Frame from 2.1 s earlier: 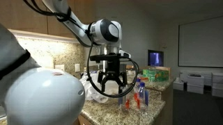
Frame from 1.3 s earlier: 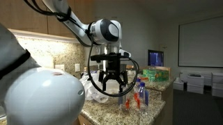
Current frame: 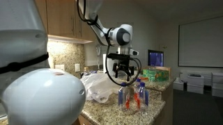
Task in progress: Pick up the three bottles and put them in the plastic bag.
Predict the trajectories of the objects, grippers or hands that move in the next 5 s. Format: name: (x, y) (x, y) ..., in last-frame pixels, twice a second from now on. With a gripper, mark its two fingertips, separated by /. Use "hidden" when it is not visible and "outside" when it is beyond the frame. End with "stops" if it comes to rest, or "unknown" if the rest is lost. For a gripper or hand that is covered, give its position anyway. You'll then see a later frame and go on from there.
clear bottle with blue cap: (124, 97) (124, 97) (124, 97) (124, 97) (124, 97) (124, 97) (121, 95) (117, 93) (113, 90) (112, 84) (108, 82)
gripper: (128, 81)/(117, 78) (127, 79)/(117, 76) (130, 80)/(119, 79) (129, 82)/(119, 80) (128, 87)/(119, 85) (126, 87)/(121, 86) (125, 87)/(122, 86) (126, 82)/(122, 80) (121, 83)/(118, 81) (120, 79)/(117, 76) (115, 76)/(112, 74)

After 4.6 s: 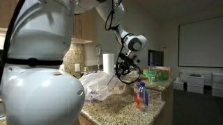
clear bottle with blue cap: (112, 83) (107, 82) (101, 84) (95, 88) (93, 89) (94, 90) (95, 92) stops
white plastic bag: (99, 85) (97, 85) (96, 84) (94, 85) (95, 85) (96, 86) stops
gripper: (119, 78)/(116, 75) (114, 76)/(111, 73) (110, 80)/(108, 77) (103, 86)/(101, 83) (102, 87)/(100, 83) (106, 89)/(102, 82) (114, 79)/(108, 72) (118, 64)/(110, 61) (137, 70)/(127, 69) (152, 75)/(140, 76) (150, 78)/(138, 79)

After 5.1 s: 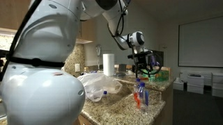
clear bottle with blue cap: (138, 92) (138, 92) (138, 92) (138, 92) (139, 92) (140, 92) (140, 92) (141, 89) (136, 80) (127, 78) (117, 78)
gripper: (149, 77)/(138, 78) (147, 76)/(136, 77) (143, 80)/(133, 79) (141, 82)/(134, 81) (142, 83)/(138, 82) (143, 83)/(139, 82) (142, 82)/(138, 82) (143, 81)/(139, 81) (137, 69)/(133, 69) (134, 69)/(130, 69) (119, 69)/(116, 68)

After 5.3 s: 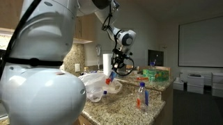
clear bottle with blue cap: (111, 78) (114, 81) (114, 82) (102, 84) (91, 85) (90, 87) (92, 89) stops
white plastic bag: (98, 86) (98, 86) (97, 86) (95, 85) (93, 83) (94, 83) (96, 85) stops
gripper: (116, 71)/(113, 70) (120, 75)/(117, 73) (119, 77)/(116, 75) (105, 75)/(102, 73) (97, 80)/(95, 78) (97, 83)/(94, 80) (110, 76)/(102, 72) (125, 63)/(116, 60) (143, 59)/(131, 59) (148, 66)/(136, 69) (157, 80)/(143, 80)

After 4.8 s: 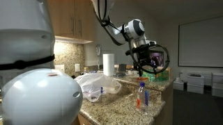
clear bottle with blue cap: (143, 98) (143, 98) (143, 98) (143, 98) (143, 98) (143, 98) (143, 98) (143, 98) (143, 98) (146, 88) (149, 77)
gripper: (155, 74)/(142, 76) (153, 83)/(142, 80) (147, 83)/(138, 77) (147, 85)/(138, 80) (143, 85)/(138, 83) (148, 85)/(140, 83) (149, 84)/(139, 81) (148, 86)/(138, 83) (145, 86)/(140, 85) (144, 86)/(141, 85) (152, 68)/(148, 67)

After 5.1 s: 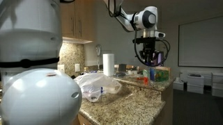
clear bottle with blue cap: (92, 89) (92, 89) (92, 89) (92, 89) (90, 89) (89, 89) (87, 89) (88, 89) stops
clear bottle with blue cap: (149, 75) (127, 77) (111, 83) (103, 86) (97, 88) (93, 89) (92, 89) (92, 91) (93, 92) stops
white plastic bag: (97, 86) (96, 86) (96, 86) (95, 85) (94, 85) (92, 84) (92, 84) (92, 85) stops
gripper: (151, 66)/(147, 65) (131, 70)/(128, 68) (116, 78)/(114, 76) (109, 80)/(108, 78) (103, 84)/(102, 81) (102, 85)/(101, 82) (99, 84)/(97, 81) (104, 87)/(99, 81) (112, 78)/(105, 74) (124, 70)/(115, 69) (136, 66)/(124, 66)

